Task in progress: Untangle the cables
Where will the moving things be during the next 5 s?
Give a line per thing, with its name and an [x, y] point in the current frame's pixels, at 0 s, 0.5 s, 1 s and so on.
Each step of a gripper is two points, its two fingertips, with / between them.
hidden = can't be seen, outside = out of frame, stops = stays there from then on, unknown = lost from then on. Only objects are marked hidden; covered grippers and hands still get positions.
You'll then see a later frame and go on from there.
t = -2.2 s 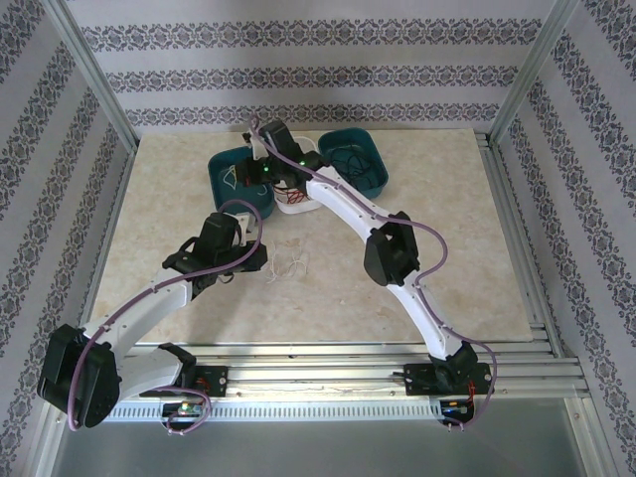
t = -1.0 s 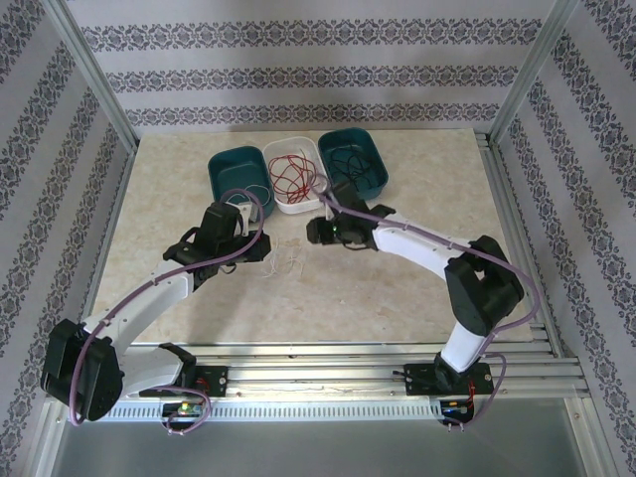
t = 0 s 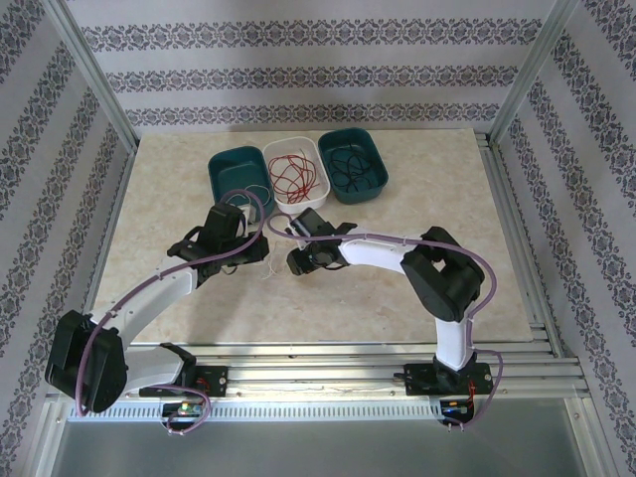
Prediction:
white cable: [271, 258] [270, 256] [269, 250] [262, 238] [228, 219] [245, 225] [253, 225] [254, 229] [254, 229] [251, 232] [229, 212]
white cable: [284, 260] [282, 259] [284, 258] [281, 248] [232, 227] [258, 245] [266, 245] [268, 248] [272, 251] [277, 252] [302, 238]
robot's left gripper: [266, 246]/[266, 246] [265, 246]/[265, 246] [254, 242]/[254, 242] [249, 240]/[249, 240] [226, 234]/[226, 234] [246, 225]/[246, 225] [251, 223]/[251, 223] [252, 223]/[252, 223] [252, 224]/[253, 224] [241, 227]/[241, 227] [210, 215]/[210, 215]
robot's right gripper: [294, 265]/[305, 260] [298, 267]/[299, 266] [344, 255]/[345, 255] [384, 237]/[385, 237] [430, 241]/[431, 242] [375, 238]/[382, 239] [280, 237]/[290, 237] [267, 224]/[275, 225] [265, 228]/[269, 229] [296, 232]/[296, 233] [372, 215]/[373, 215]

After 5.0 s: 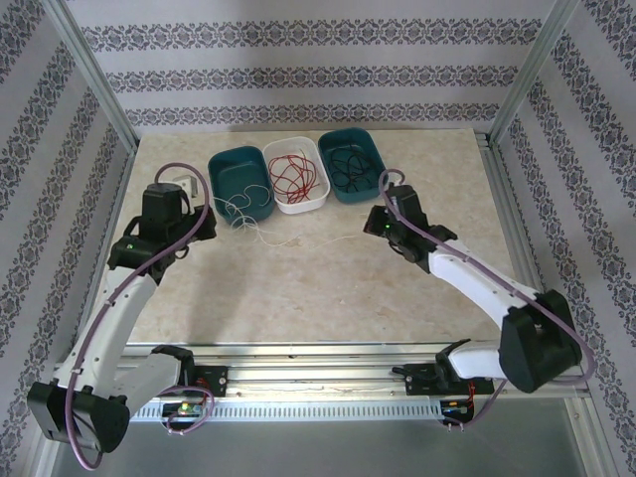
white cable: [229, 212] [207, 185] [207, 186] [220, 172] [228, 175] [236, 182] [238, 188] [237, 185] [234, 182] stops
white cable: [302, 238] [425, 244] [433, 252] [450, 241] [441, 225] [400, 198] [359, 179] [332, 161] [292, 158] [258, 172] [244, 188]
robot's left gripper: [210, 215]/[210, 215] [169, 178]/[169, 178] [179, 152]/[179, 152] [197, 139]/[197, 139] [216, 144]/[216, 144] [233, 168]/[233, 168] [230, 173]/[241, 171] [203, 163]/[231, 157] [165, 190]/[202, 179] [151, 199]/[190, 187] [153, 206]/[192, 194]
robot's right gripper: [374, 215]/[374, 215] [446, 222]/[447, 223] [456, 226]/[457, 226] [445, 215]/[446, 216] [436, 198]/[437, 198] [406, 161]/[407, 161] [358, 129]/[359, 129] [331, 108]/[332, 108] [282, 98]/[283, 97] [236, 116]/[237, 115] [234, 149]/[235, 149]

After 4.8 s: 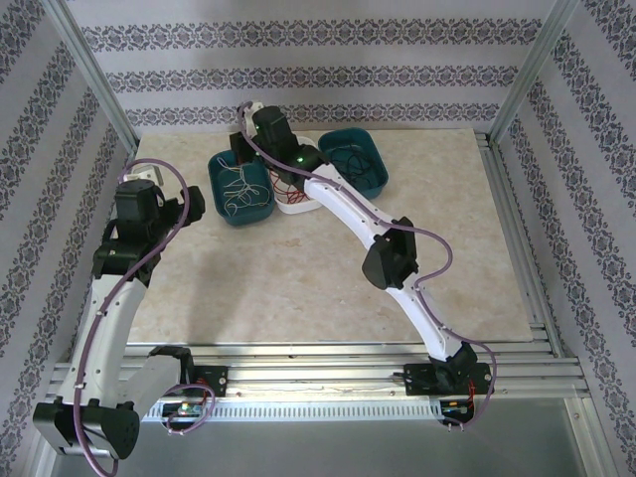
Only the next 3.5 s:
white cable: [244, 183] [242, 195] stops
robot's left gripper: [153, 206]/[191, 194] [153, 207]/[192, 195] [157, 212]/[195, 200] [167, 221]/[203, 209] [178, 240]/[211, 230] [178, 231]/[212, 228] [187, 227]/[219, 227] [189, 222]/[221, 223]
robot's right gripper: [234, 138]/[234, 138] [237, 166]/[238, 166] [239, 179]/[247, 176] [264, 159]/[286, 153] [391, 196]/[427, 201] [434, 219]/[471, 228] [425, 223]/[461, 228] [413, 216]/[447, 218]

